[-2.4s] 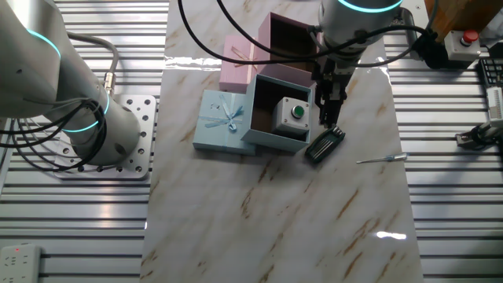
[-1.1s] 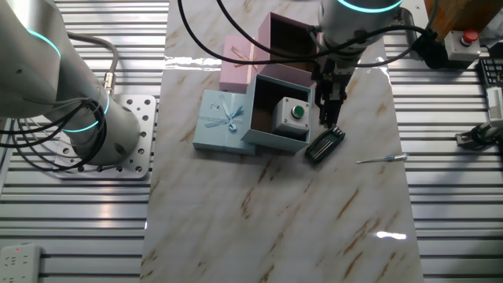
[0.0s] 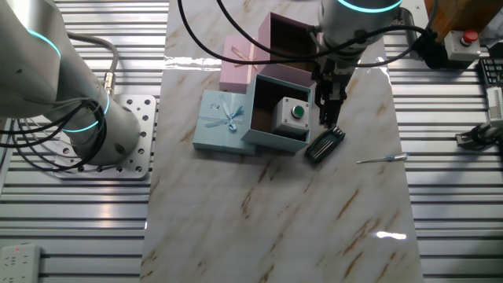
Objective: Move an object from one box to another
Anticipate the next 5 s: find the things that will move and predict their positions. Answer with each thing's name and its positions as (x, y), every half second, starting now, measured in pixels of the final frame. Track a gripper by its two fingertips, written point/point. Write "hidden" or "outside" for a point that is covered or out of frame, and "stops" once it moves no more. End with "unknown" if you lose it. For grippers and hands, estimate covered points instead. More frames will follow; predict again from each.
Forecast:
gripper: (319, 82)/(322, 122) (319, 82)/(321, 121) (319, 92)/(319, 114) (319, 103)/(319, 104) (318, 101)/(318, 101) (319, 101)/(319, 101) (319, 103)/(319, 103) (314, 99)/(314, 99) (299, 95)/(299, 95) (297, 94)/(297, 94) (296, 93)/(296, 93)

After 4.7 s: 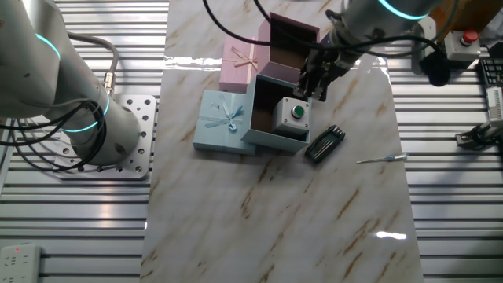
gripper: (295, 93)/(295, 93) (295, 93)/(295, 93) (295, 93)/(295, 93) (295, 93)/(295, 93) (294, 94)/(294, 94) (295, 93)/(295, 93) (295, 93)/(295, 93) (297, 94)/(297, 94) (294, 100)/(294, 100) stops

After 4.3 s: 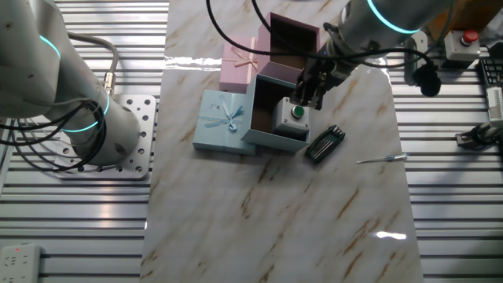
gripper: (292, 101)/(292, 101) (295, 103)/(295, 103) (294, 105)/(294, 105) (295, 104)/(294, 106) (294, 96)/(293, 115) (294, 89)/(291, 125) (296, 88)/(293, 125) (294, 92)/(291, 126) (293, 95)/(291, 125) (296, 92)/(293, 128) (295, 94)/(292, 130)

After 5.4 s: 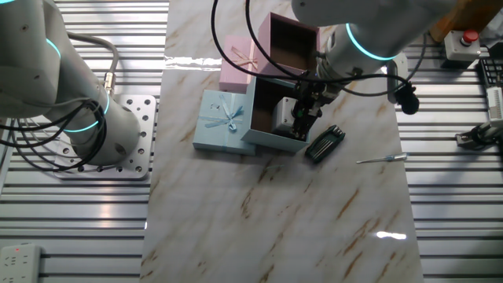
grey switch box with green button: (292, 117) (292, 117) (292, 117) (292, 117) (292, 117) (291, 115) (288, 113) (285, 111) (286, 106) (288, 99) (292, 94)
gripper: (294, 96)/(291, 132) (295, 96)/(291, 132) (293, 100)/(290, 130) (293, 101)/(290, 129) (293, 102)/(290, 128) (292, 101)/(289, 127) (290, 98)/(286, 125) (287, 97)/(284, 123) (289, 90)/(285, 117) (292, 81)/(288, 109) (294, 74)/(291, 101)

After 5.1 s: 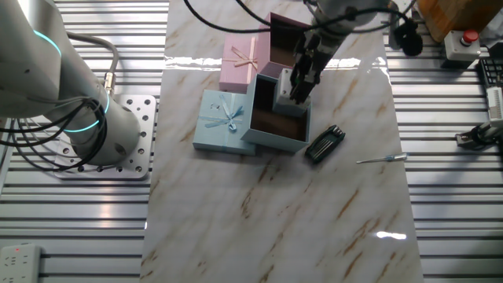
grey switch box with green button: (292, 93) (297, 87) (299, 86) (298, 85) (298, 85) (299, 80) (300, 71) (301, 63) (301, 55) (302, 46) (302, 40)
gripper: (296, 72)/(292, 99) (299, 67)/(296, 94) (298, 67)/(297, 94) (297, 66)/(296, 94) (296, 66)/(298, 94) (293, 66)/(298, 94) (296, 59)/(298, 88) (297, 45)/(297, 72) (300, 35)/(300, 62) (301, 27)/(300, 52) (300, 21)/(300, 46)

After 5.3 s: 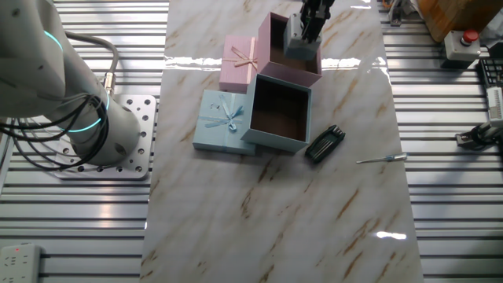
grey switch box with green button: (303, 37) (302, 37) (301, 40) (301, 43) (301, 45) (302, 47) (303, 48) stops
gripper: (302, 19)/(301, 44) (302, 20)/(302, 44) (300, 23)/(300, 47) (300, 26)/(299, 50) (300, 29)/(300, 53) (301, 32)/(301, 56) (302, 34)/(302, 58) (303, 35)/(303, 58) (302, 37)/(302, 60) stops

